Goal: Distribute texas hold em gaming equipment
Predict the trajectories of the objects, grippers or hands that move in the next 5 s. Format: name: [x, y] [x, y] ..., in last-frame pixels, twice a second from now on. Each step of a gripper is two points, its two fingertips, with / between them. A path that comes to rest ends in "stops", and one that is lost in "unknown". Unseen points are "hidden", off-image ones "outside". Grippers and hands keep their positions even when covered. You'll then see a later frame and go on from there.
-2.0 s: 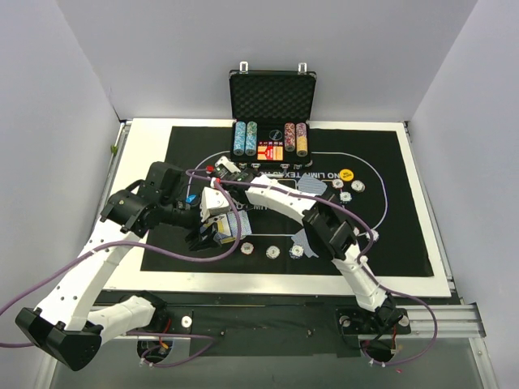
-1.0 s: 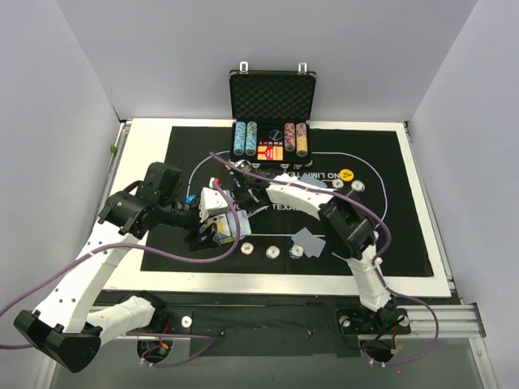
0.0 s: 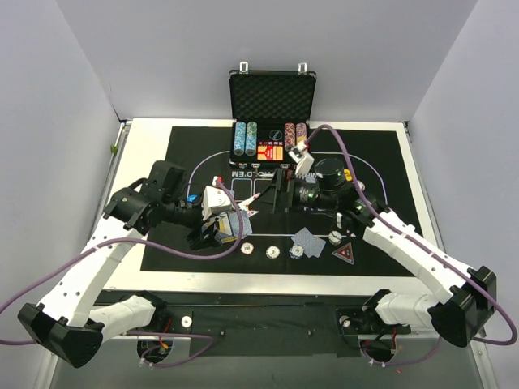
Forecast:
playing card with pale yellow face: [238, 223] [238, 222] [240, 221] [243, 220] [243, 219] [249, 215] [262, 208] [287, 185] [263, 196] [254, 210] [263, 212]
robot's right gripper: [250, 207]/[265, 208] [238, 222]/[253, 222] [243, 218]/[253, 219] [253, 213]/[263, 214] [244, 218]/[253, 218] [256, 213]/[259, 213] [268, 205]/[268, 205] [296, 178]/[296, 178] [272, 183]/[272, 183] [262, 202]/[262, 202] [256, 218]/[256, 218]

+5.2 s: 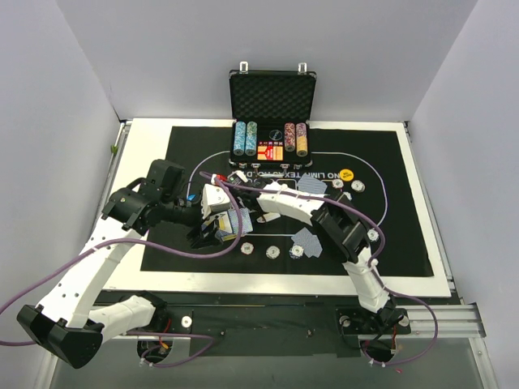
court playing card: [238, 220] [238, 221] [238, 221] [238, 221] [237, 221] [238, 221] [239, 220] [239, 219] [240, 218] [246, 212] [255, 206]
robot's right gripper: [254, 218]/[255, 217] [254, 218]/[262, 214] [258, 175]/[277, 176] [248, 213]/[262, 214] [238, 222]/[252, 223] [240, 221]/[249, 222] [252, 218]/[260, 219] [241, 224]/[252, 223] [246, 217]/[255, 218] [252, 211]/[257, 212] [264, 202]/[264, 202]

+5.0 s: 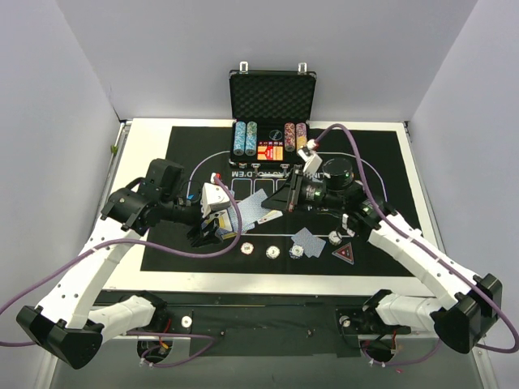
court playing card: [254, 207] [275, 193] [281, 195] [267, 205] [269, 207] [272, 207] [275, 204] [275, 204] hidden hidden hidden
robot's right gripper: [263, 203]/[263, 203] [287, 181]/[287, 181] [283, 188]/[283, 188] [280, 196]/[280, 196] [267, 206]/[267, 206] [264, 205]/[266, 204] [254, 199]/[267, 196] [262, 184]/[280, 186] [244, 213]/[259, 214] [236, 222]/[251, 222] [246, 215]/[256, 216]

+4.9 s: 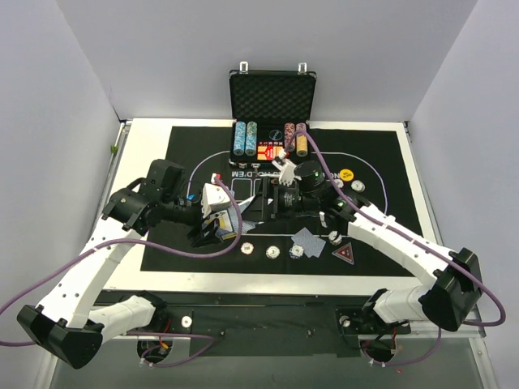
blue-backed playing card: [241, 218] [247, 214] [253, 211] [263, 206] [271, 205] [263, 220] [260, 226] stops
robot's right gripper: [243, 216]/[254, 218] [252, 212]/[257, 214] [263, 207]/[263, 207] [282, 190]/[282, 190] [278, 201]/[278, 201] [270, 217]/[270, 217] [271, 221]/[276, 223] [264, 190]/[278, 196] [245, 212]/[257, 214] [241, 223]/[250, 223] [250, 214]/[255, 215]

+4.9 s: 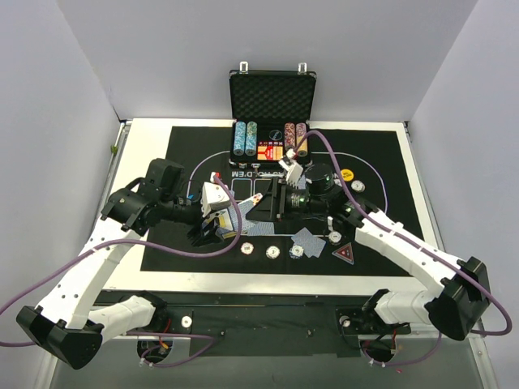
blue-backed playing card: [242, 216] [244, 216] [246, 215] [248, 213] [250, 211] [252, 211] [254, 211] [253, 211] [254, 207] [257, 191] [269, 184]
robot's right gripper: [248, 216]/[253, 217] [253, 212]/[254, 213] [260, 205]/[263, 207] [247, 217]/[253, 218] [256, 209]/[258, 210] [261, 209]/[262, 209] [265, 208]/[267, 208] [267, 206]/[268, 206] [268, 202]/[268, 202] [274, 183]/[274, 183] [295, 159]/[295, 159]

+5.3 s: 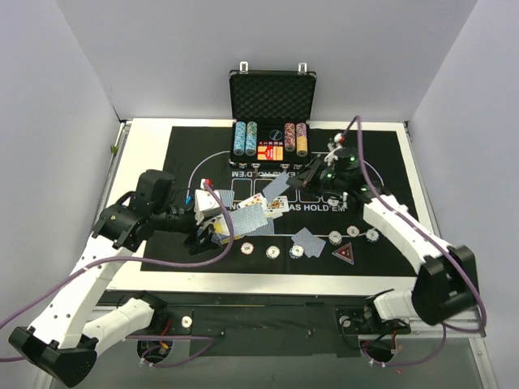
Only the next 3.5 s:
card box with blue-backed deck: [227, 225] [226, 225] [226, 225] [226, 225] [226, 226] [199, 222] [184, 237] [182, 244]
blue-backed playing card: [277, 187] [266, 218] stops
robot's left gripper: [217, 223]/[222, 245] [216, 222]/[222, 244] [216, 222]/[222, 244] [216, 222]/[222, 244] [216, 221]/[222, 243] [186, 218]/[200, 230] [175, 233]/[191, 243] [172, 220]/[190, 233]
robot's right gripper: [287, 182]/[287, 182] [274, 215]/[278, 216] [263, 188]/[274, 188] [257, 217]/[267, 214] [237, 225]/[245, 222] [276, 198]/[292, 197] [292, 206]/[307, 207] [298, 197]/[321, 201]

